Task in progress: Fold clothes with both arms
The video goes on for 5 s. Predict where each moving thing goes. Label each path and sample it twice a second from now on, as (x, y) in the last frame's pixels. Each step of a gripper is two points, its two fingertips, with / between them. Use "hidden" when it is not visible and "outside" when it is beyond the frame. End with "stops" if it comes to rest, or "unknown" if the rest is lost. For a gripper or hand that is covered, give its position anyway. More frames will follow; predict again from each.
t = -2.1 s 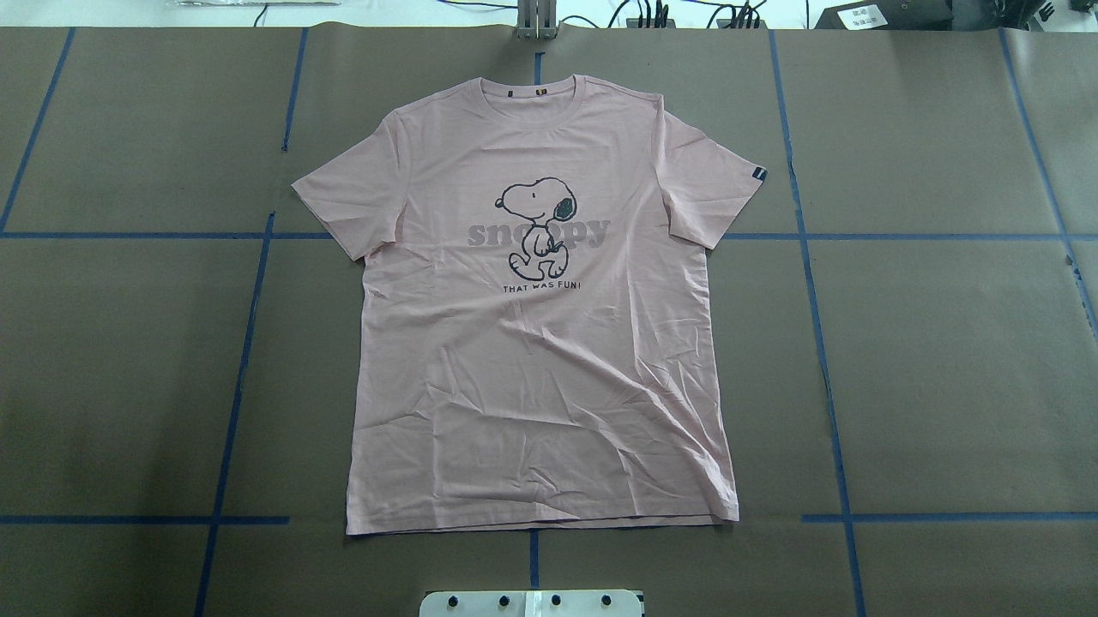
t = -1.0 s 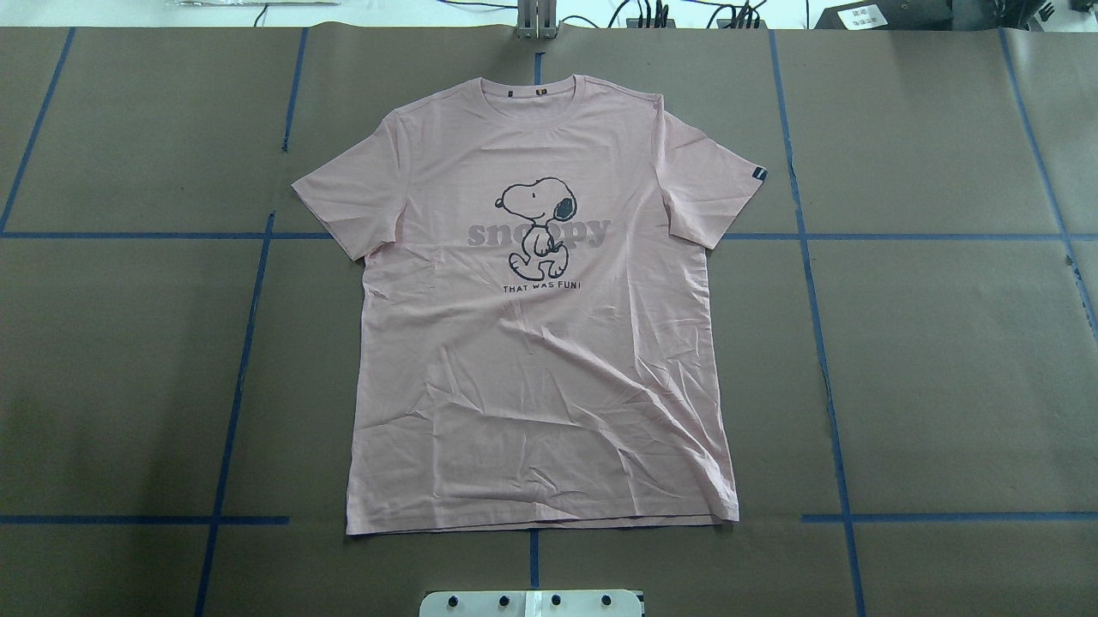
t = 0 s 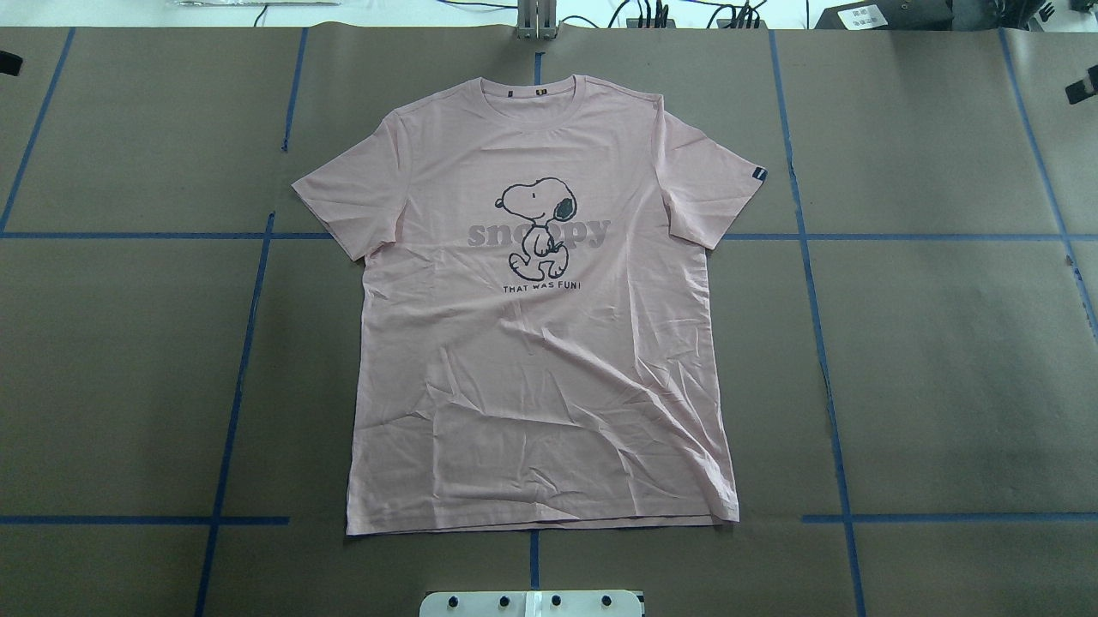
robot's left gripper: outside/(19, 69) (91, 84)/(131, 117) (98, 85)/(138, 118) (99, 86)/(139, 120) (99, 87)/(139, 120) (99, 88)/(139, 122) (99, 88)/(139, 122) (99, 89)/(139, 122) (99, 89)/(139, 123) (103, 90)/(143, 123) (183, 111)/(229, 128)
robot's right gripper: (1071, 98)/outside (893, 82)/(956, 79) (777, 122)/(826, 126) (747, 155)/(784, 158) (743, 164)/(775, 167) (743, 172)/(774, 174) (748, 170)/(756, 171) (712, 140)/(713, 140) (645, 144)/(646, 144) (601, 130)/(638, 136) (660, 77)/(722, 79)

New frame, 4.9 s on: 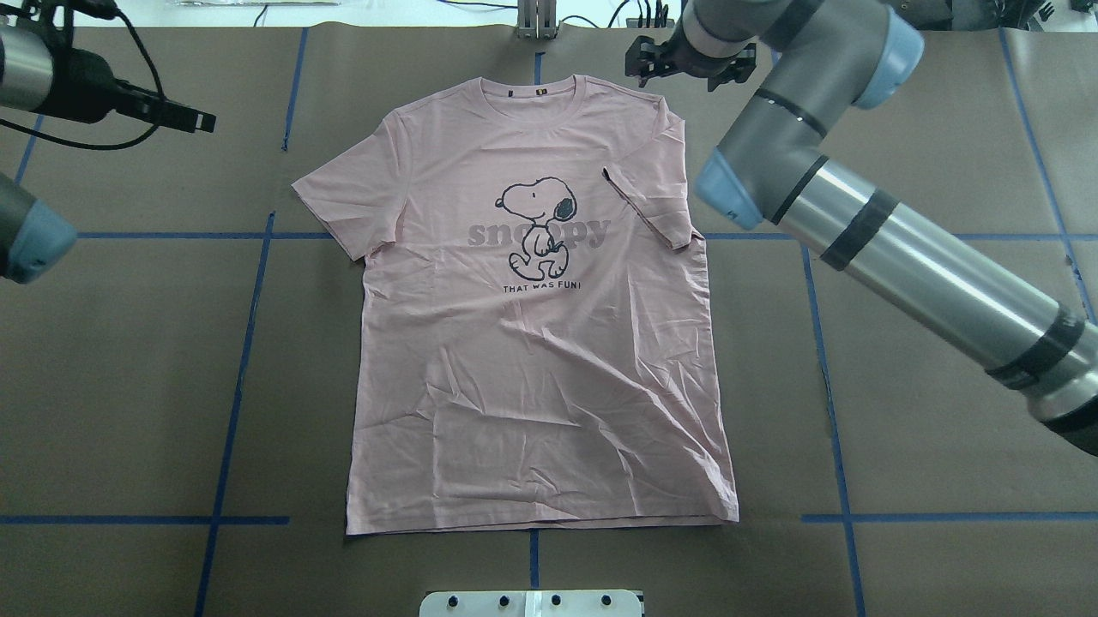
robot's left gripper: (167, 105)/(213, 125) (267, 154)/(302, 157) (286, 177)/(315, 177) (290, 188)/(319, 188) (293, 190)/(318, 191) (313, 185)/(314, 185) (346, 164)/(347, 164) (421, 163)/(422, 163) (425, 164)/(461, 164) (393, 182)/(459, 185) (375, 279)/(443, 285)
robot's right gripper: (644, 83)/(707, 86) (763, 74)/(820, 70) (778, 81)/(834, 76) (780, 82)/(835, 77) (780, 82)/(836, 78) (780, 82)/(836, 77) (780, 82)/(836, 77) (780, 82)/(836, 78) (777, 81)/(833, 78) (731, 114)/(791, 122) (690, 285)/(760, 299)

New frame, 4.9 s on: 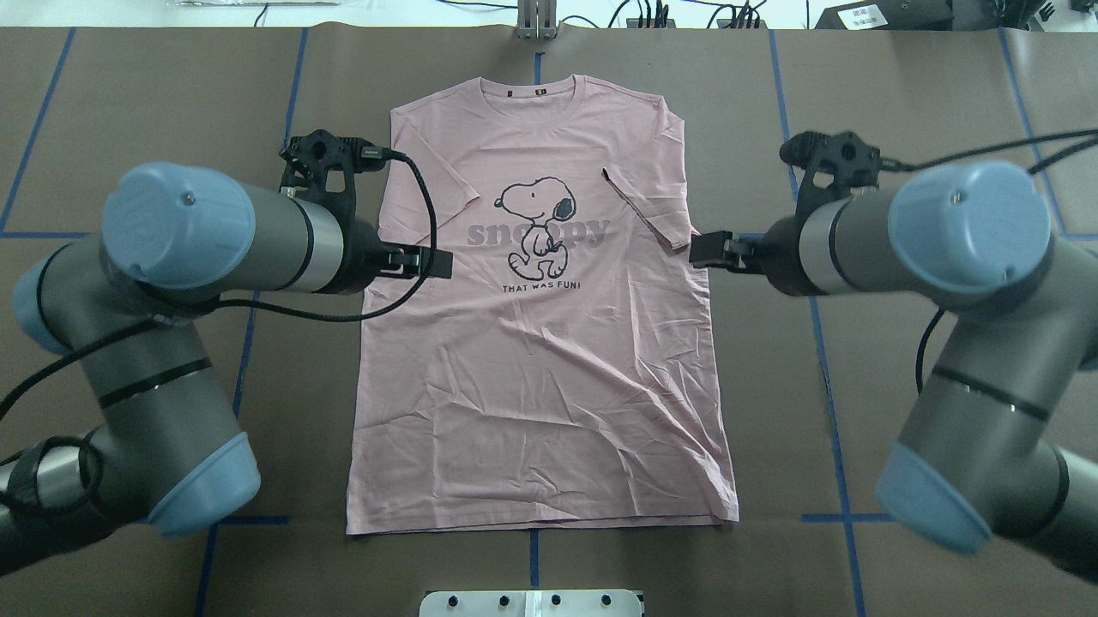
robot's left gripper: (377, 263)/(444, 269) (363, 395)/(427, 397) (336, 470)/(387, 468) (344, 499)/(381, 498) (346, 510)/(377, 510) (361, 511)/(362, 511) (363, 511)/(364, 511) (369, 512)/(370, 512) stops
robot's right gripper: (696, 262)/(765, 275) (672, 397)/(741, 412) (674, 425)/(740, 439) (675, 426)/(741, 440) (675, 426)/(742, 440) (676, 427)/(742, 441) (676, 453)/(737, 467) (695, 491)/(745, 501) (709, 504)/(754, 512) (713, 506)/(749, 513) (724, 507)/(731, 509)

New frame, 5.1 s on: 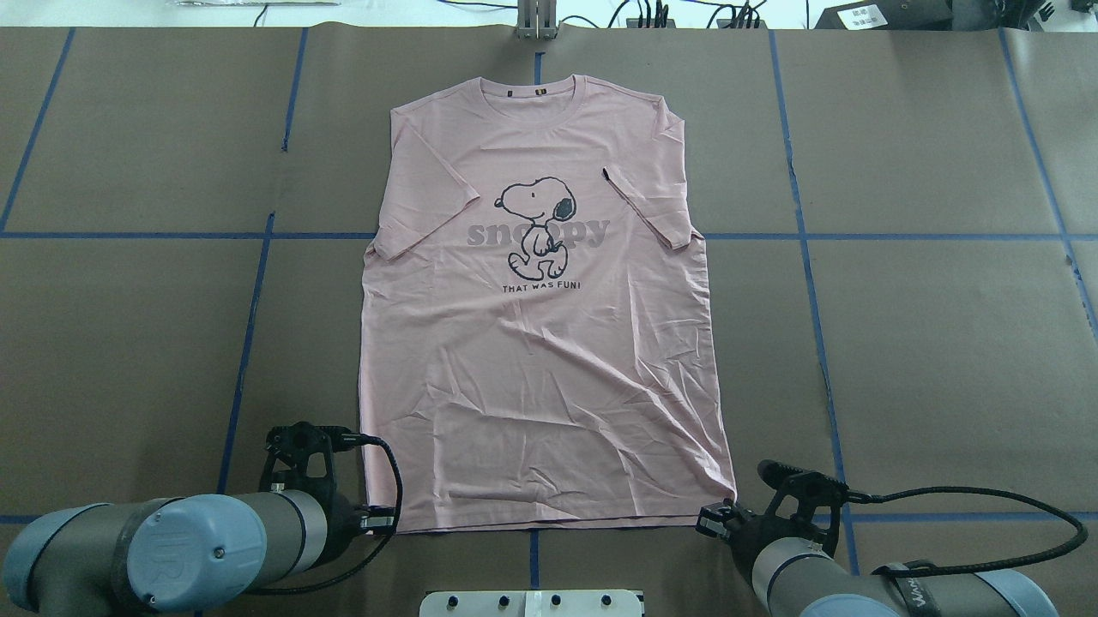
pink Snoopy T-shirt: (539, 314) (540, 326) (541, 349) (541, 350) (537, 294) (536, 278) (535, 270) stops
robot's left gripper: (373, 510)/(375, 510) (374, 511)/(374, 511) (353, 496)/(355, 496) (347, 435)/(349, 435) (355, 312)/(356, 312) (363, 236)/(364, 236) (359, 178)/(360, 178) (317, 137)/(358, 143) (297, 137)/(358, 149) (314, 239)/(373, 249) (351, 336)/(383, 339)
robot's right gripper: (726, 507)/(728, 507) (723, 500)/(725, 500) (763, 508)/(764, 508) (745, 468)/(746, 469) (695, 316)/(697, 317) (704, 218)/(706, 218) (684, 166)/(685, 166) (695, 122)/(726, 126) (672, 118)/(732, 125) (684, 129)/(745, 135) (685, 128)/(747, 134)

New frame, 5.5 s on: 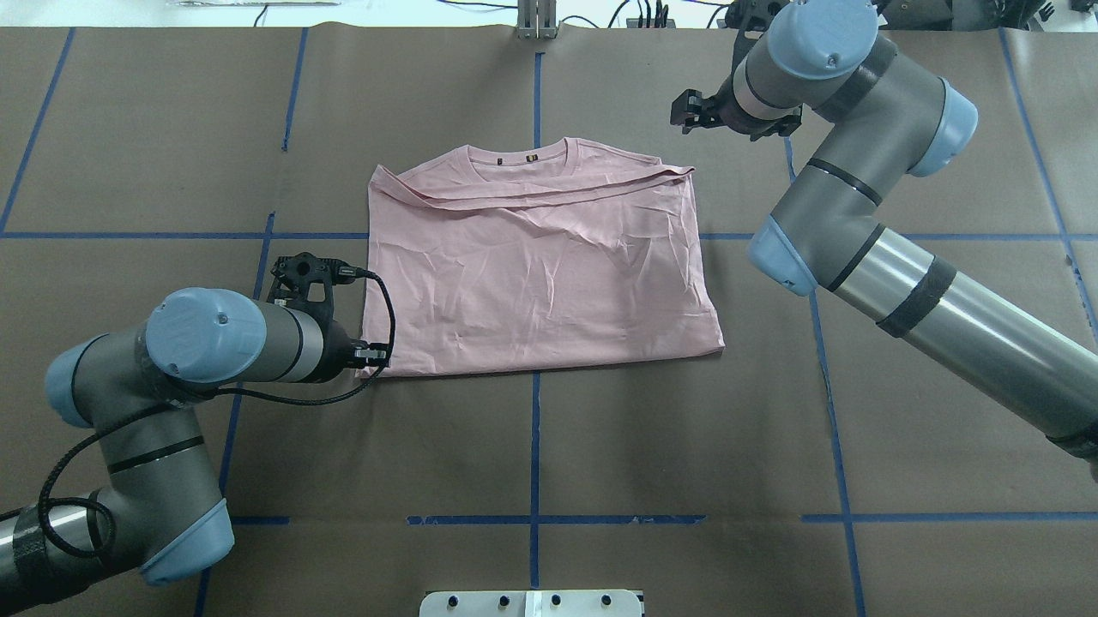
pink Snoopy T-shirt: (537, 266) (537, 266) (537, 265) (530, 262) (517, 254) (466, 224) (415, 195) stops
robot's left gripper: (355, 353)/(385, 356) (357, 356)/(383, 358) (359, 362)/(383, 364) (371, 364)/(371, 364) (323, 309)/(324, 310) (268, 158)/(268, 158) (270, 80)/(271, 80) (242, 74)/(282, 89) (237, 71)/(293, 93) stops
robot's right gripper: (685, 128)/(747, 135) (687, 130)/(749, 136) (690, 132)/(752, 138) (691, 133)/(752, 139) (690, 133)/(752, 139) (689, 133)/(751, 139) (685, 133)/(747, 139) (630, 147)/(689, 157) (554, 199)/(601, 208) (524, 234)/(561, 240) (523, 252)/(548, 256)

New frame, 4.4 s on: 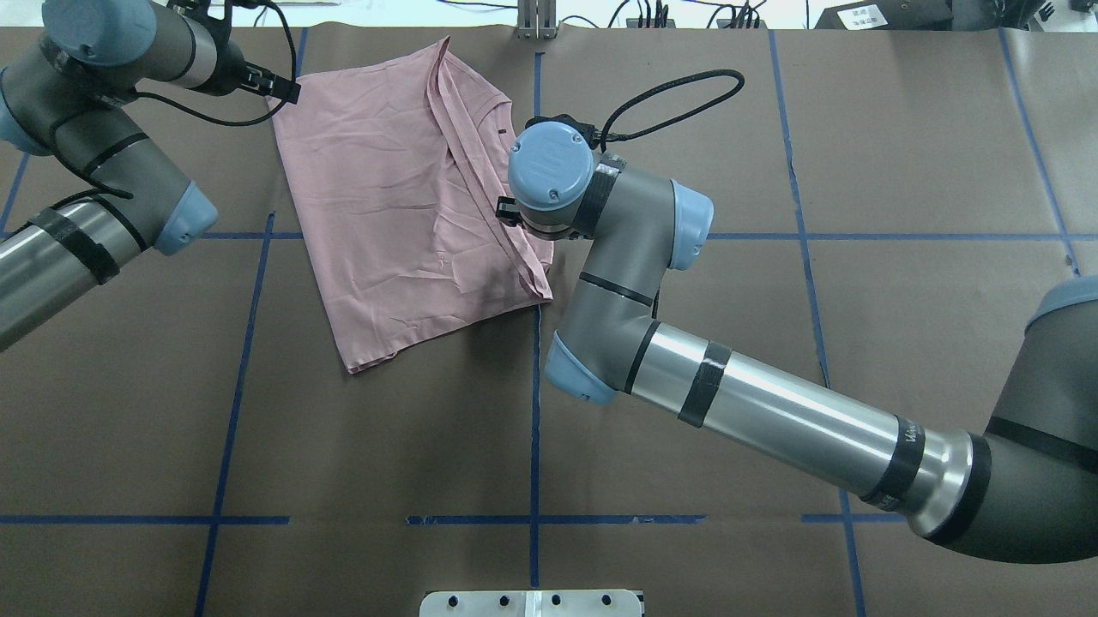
pink Snoopy T-shirt: (414, 194) (414, 194) (414, 194) (414, 194) (421, 200) (465, 242) (512, 303) (532, 331) stops
robot's left gripper: (239, 74)/(295, 95) (238, 75)/(295, 96) (241, 79)/(297, 99) (245, 82)/(300, 102) (247, 83)/(303, 103) (259, 86)/(314, 105) (286, 103)/(342, 118) (348, 229)/(407, 232) (392, 390)/(456, 386) (396, 454)/(440, 448) (396, 481)/(438, 477)
robot's right gripper: (529, 228)/(569, 234) (521, 250)/(547, 254) (528, 256)/(553, 260) (533, 258)/(552, 261) (548, 261)/(550, 261) (599, 308)/(600, 309) (630, 399)/(632, 399) (641, 437)/(643, 437) stops

